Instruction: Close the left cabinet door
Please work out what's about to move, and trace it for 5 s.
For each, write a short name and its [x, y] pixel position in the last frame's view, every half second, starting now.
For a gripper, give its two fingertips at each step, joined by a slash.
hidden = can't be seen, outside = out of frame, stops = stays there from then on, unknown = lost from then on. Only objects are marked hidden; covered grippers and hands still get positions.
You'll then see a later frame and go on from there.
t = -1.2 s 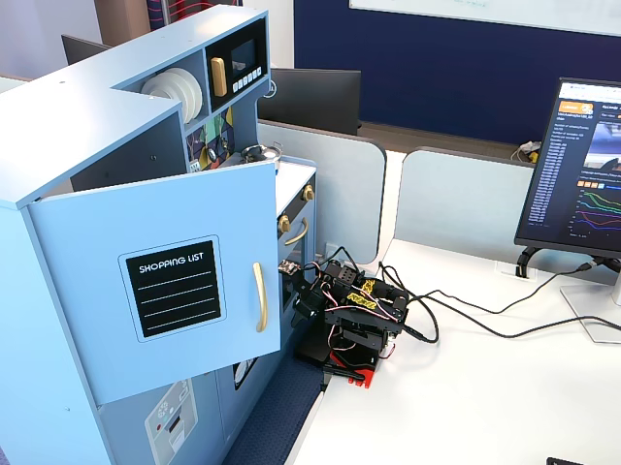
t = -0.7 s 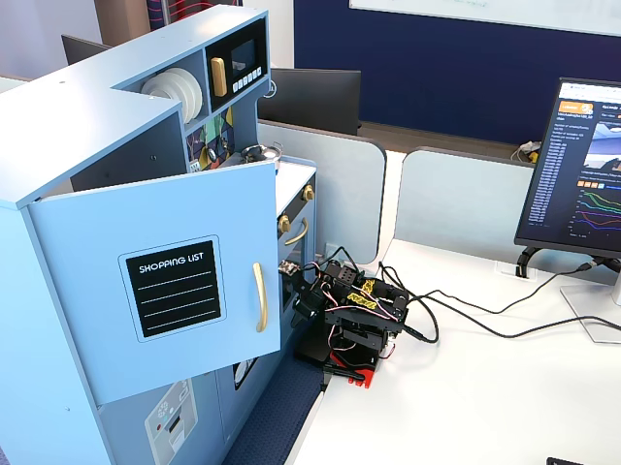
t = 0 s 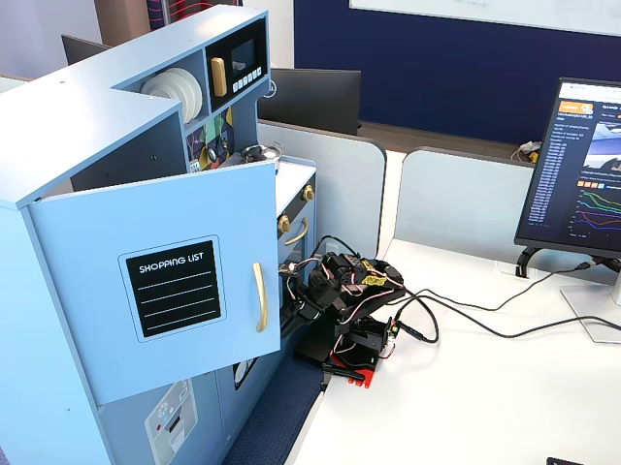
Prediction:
light blue cabinet door with shopping list: [167, 278] [167, 278] [167, 278] [167, 278] [165, 274] [141, 259] [129, 254] [122, 252] stops
black robot gripper: [271, 334]/[275, 340] [283, 332]/[293, 339] [294, 326]/[307, 334] [292, 339]/[306, 346] [272, 329]/[285, 335] [218, 292]/[225, 301] [214, 287]/[219, 296] [225, 291]/[228, 299] [255, 306]/[258, 313] [285, 321]/[288, 327] [292, 325]/[294, 330]

